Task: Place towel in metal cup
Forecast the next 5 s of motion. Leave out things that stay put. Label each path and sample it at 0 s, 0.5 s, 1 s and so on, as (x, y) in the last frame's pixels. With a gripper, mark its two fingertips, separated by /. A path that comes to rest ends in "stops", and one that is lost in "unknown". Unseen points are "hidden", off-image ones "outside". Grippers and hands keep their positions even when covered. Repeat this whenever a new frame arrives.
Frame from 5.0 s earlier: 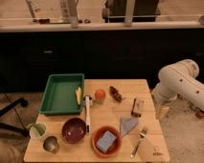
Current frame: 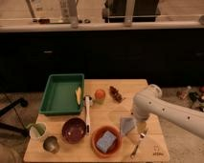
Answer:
gray-blue towel: (127, 125) (123, 125) (119, 125) (114, 125) (110, 125) (106, 125) (102, 125) (97, 125) (93, 125) (89, 125) (85, 125)
robot's right gripper: (139, 131)/(131, 111) (137, 134)/(128, 114) (137, 135)/(127, 116) (134, 130)/(129, 122) (132, 127)/(131, 125) (131, 123)/(130, 121) (125, 121)/(124, 119) (115, 120)/(114, 118) (106, 119)/(105, 117) (100, 119)/(99, 117) (91, 119)/(90, 117)

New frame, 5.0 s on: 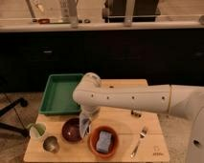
gray-blue towel: (85, 125) (81, 128) (78, 130) (75, 133) (71, 135) (68, 138) (64, 140) (61, 142) (57, 145) (56, 146) (56, 146)
robot's right gripper: (91, 119)/(90, 117) (83, 122)/(82, 120) (75, 125)/(74, 124) (70, 129)/(68, 127) (66, 132)/(64, 130) (63, 135)/(61, 133) (63, 136)/(61, 134) (63, 137)/(61, 136) (62, 138)/(60, 137) stops

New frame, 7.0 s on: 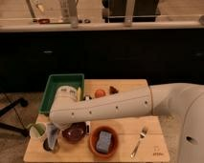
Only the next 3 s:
gray-blue towel: (53, 135) (51, 135) (48, 139) (48, 141) stops
robot's right gripper: (59, 127)/(57, 126) (57, 128)/(55, 127) (53, 130)/(52, 129) (52, 133)/(50, 132) (52, 134)/(51, 134) (57, 137)/(49, 132) (63, 142)/(44, 128)

